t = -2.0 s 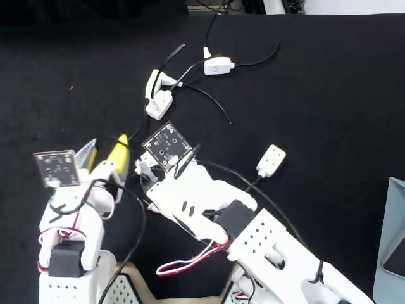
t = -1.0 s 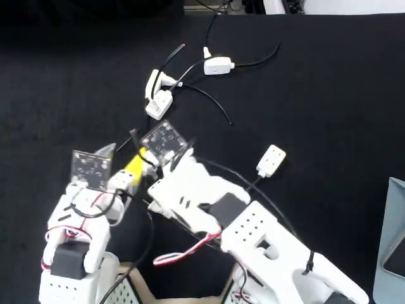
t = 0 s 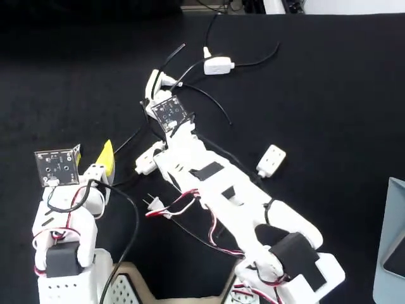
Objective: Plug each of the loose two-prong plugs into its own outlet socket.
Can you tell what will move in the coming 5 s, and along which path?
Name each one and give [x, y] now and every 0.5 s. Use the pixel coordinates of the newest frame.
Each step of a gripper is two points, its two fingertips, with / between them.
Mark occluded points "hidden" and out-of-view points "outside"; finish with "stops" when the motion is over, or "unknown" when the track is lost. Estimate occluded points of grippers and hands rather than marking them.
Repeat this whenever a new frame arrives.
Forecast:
white two-prong plug with black cord: [162, 146] hidden hidden hidden [188, 118] [188, 118] [188, 118] hidden [188, 118] stops
white outlet socket with black cord: [151, 159] [153, 157] [173, 133] [178, 131] stops
left gripper: [80, 145]/[109, 140] [80, 145]/[109, 140] [80, 145]/[109, 140] [71, 146]/[101, 139] stops
right gripper: [158, 153]/[168, 145] [158, 149]/[169, 142] [178, 126]/[189, 119] [179, 125]/[197, 115] [149, 197]/[166, 181] [152, 209]/[162, 198] [168, 197]/[177, 189] [196, 157]/[207, 151] [208, 143]/[218, 139] [213, 148]/[223, 147] [216, 160]/[227, 162]

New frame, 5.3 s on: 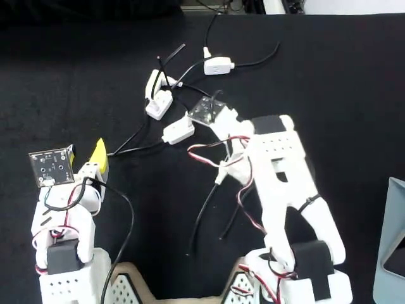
white two-prong plug with black cord: [223, 172] [223, 172] hidden hidden hidden [233, 179] [239, 179] hidden hidden hidden hidden
right gripper: [218, 167]/[229, 170] [223, 181]/[227, 165] [222, 183]/[225, 167] [220, 186]/[223, 172] [218, 188]/[220, 175] [228, 185]/[232, 173] [239, 186]/[244, 171] [238, 190]/[241, 172] [233, 190]/[235, 173] [224, 185]/[229, 171] [216, 180]/[223, 169]

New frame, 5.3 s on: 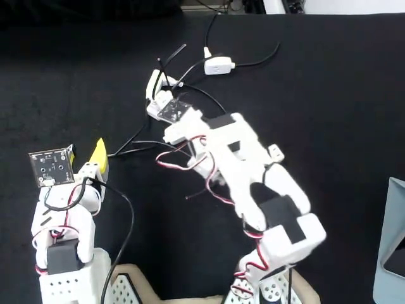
white two-prong plug with black cord: hidden hidden hidden [200, 166] [161, 154] [144, 170] [143, 176] [147, 180] [157, 178] [197, 143] [260, 104]
left gripper: [72, 145]/[101, 138] [72, 145]/[101, 138] [72, 145]/[101, 138] [72, 145]/[101, 138] [72, 145]/[101, 138] [80, 144]/[108, 137] [95, 143]/[123, 138] [109, 144]/[138, 144] [117, 144]/[144, 153] [101, 141]/[130, 139] [135, 151]/[159, 160]
right gripper: [211, 177]/[219, 168] [208, 176]/[217, 167] [205, 174]/[214, 165] [196, 171]/[205, 162] [158, 160]/[169, 151] [142, 179]/[153, 169] [141, 186]/[152, 176] [143, 187]/[154, 177] [151, 184]/[162, 174] [191, 148]/[202, 141] [252, 107]/[264, 105]

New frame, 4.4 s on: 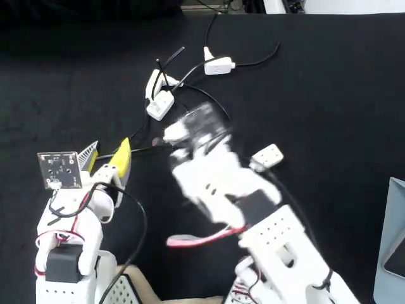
white two-prong plug with black cord: [180, 154] [256, 107] [276, 97] [277, 97] [277, 97] [277, 97] [277, 97] [275, 98] stops
white outlet socket with black cord: [266, 158] hidden [266, 158] [261, 159] [235, 163] [209, 167] [192, 170] [190, 172] [187, 174] [185, 173] [184, 169]
left gripper: [98, 141]/[127, 138] [123, 147]/[149, 152] [178, 171]/[191, 189] [190, 192]/[198, 204] [163, 187]/[170, 195] [136, 182]/[141, 187] [127, 177]/[133, 183] [146, 174]/[156, 184] [164, 170]/[179, 185] [167, 157]/[183, 173] [164, 147]/[179, 160]
right gripper: [173, 160]/[185, 151] [247, 109]/[259, 107] [267, 98]/[278, 98] [269, 98]/[280, 99] [269, 98]/[280, 99] [269, 98]/[280, 99] [268, 99]/[279, 99] [266, 99]/[277, 100] stops

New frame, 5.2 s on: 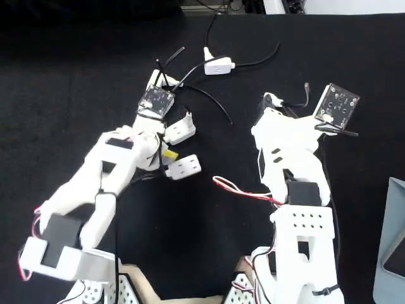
white two-prong plug with black cord: [273, 99] [273, 99] [273, 99] [273, 99] [273, 99] [227, 120] [177, 160] [167, 164] [162, 168] [163, 161] [166, 135]
white outlet socket with black cord: [184, 167] [184, 165] [184, 165] [177, 156] [165, 185] [159, 180] [157, 180] [156, 181] [156, 182] [159, 174] [163, 148]
left gripper: [163, 143]/[178, 155] [164, 139]/[178, 151] [171, 161]/[186, 179] [169, 157]/[179, 167] [156, 189]/[166, 199] [137, 168]/[153, 179] [101, 173]/[130, 177] [101, 173]/[129, 177] [101, 174]/[129, 177] [100, 174]/[128, 178] [98, 175]/[126, 178]
right gripper: [264, 101]/[275, 101] [264, 101]/[275, 101] [264, 101]/[275, 101] [264, 101]/[275, 101] [264, 101]/[275, 101] [219, 123]/[231, 119] [170, 165]/[182, 158] [161, 168]/[172, 161] [157, 173]/[167, 165] [158, 166]/[169, 157] [161, 140]/[172, 131]

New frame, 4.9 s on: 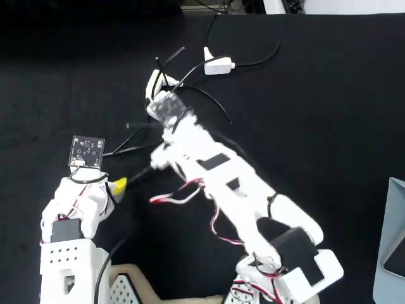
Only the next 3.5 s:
white two-prong plug with black cord: [169, 141] [156, 110] [168, 119] stops
white outlet socket with black cord: [165, 154] [156, 127] [163, 129] stops
left gripper: [98, 175]/[126, 178] [96, 175]/[125, 178] [96, 175]/[125, 178] [99, 174]/[127, 177] [96, 169]/[114, 171] [99, 166]/[110, 168] [109, 176]/[116, 178] [111, 186]/[117, 188]
right gripper: [164, 146]/[175, 137] [151, 116]/[162, 108] [163, 117]/[178, 105] [201, 156]/[215, 149] [217, 164]/[230, 160] [227, 172]/[237, 170] [234, 194]/[241, 192] [241, 206]/[247, 205]

